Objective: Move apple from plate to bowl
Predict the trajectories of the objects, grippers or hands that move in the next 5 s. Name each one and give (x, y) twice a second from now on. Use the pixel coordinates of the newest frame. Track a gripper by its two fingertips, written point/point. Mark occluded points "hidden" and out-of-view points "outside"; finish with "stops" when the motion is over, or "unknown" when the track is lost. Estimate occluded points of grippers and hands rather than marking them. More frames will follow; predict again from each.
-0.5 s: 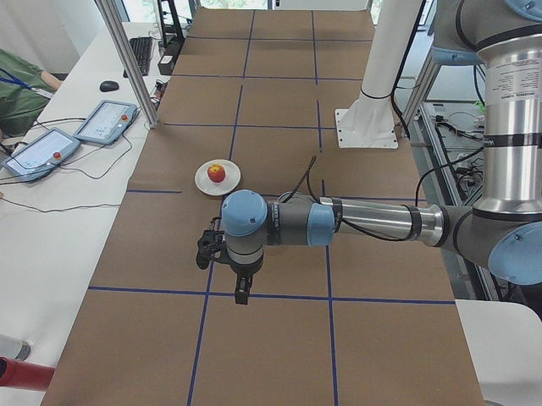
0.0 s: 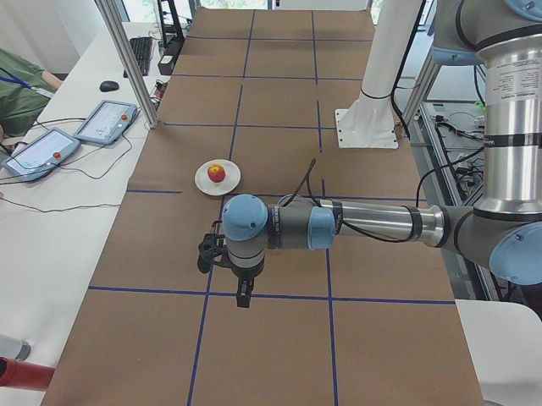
black two-finger gripper: (243, 307)/(245, 290) (228, 257)/(230, 243) (213, 207)/(215, 196) (205, 172)/(207, 163) (214, 171)/(215, 162) (216, 176)/(218, 167) (218, 182)/(219, 172) (217, 181)/(218, 171) stops

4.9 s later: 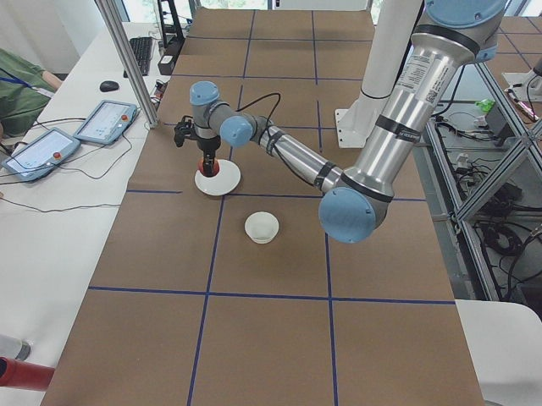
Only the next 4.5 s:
red-yellow apple: (208, 167) (224, 186) (240, 204) (256, 222) (256, 224) (257, 225) hidden hidden hidden hidden
black two-finger gripper: (208, 176)/(210, 166) (226, 195)/(227, 184) (244, 215)/(245, 203) (262, 233)/(262, 221) (261, 235)/(261, 221) (260, 236)/(260, 222) (256, 251)/(257, 237) (251, 276)/(252, 260) (246, 300)/(248, 284) (246, 303)/(248, 287)

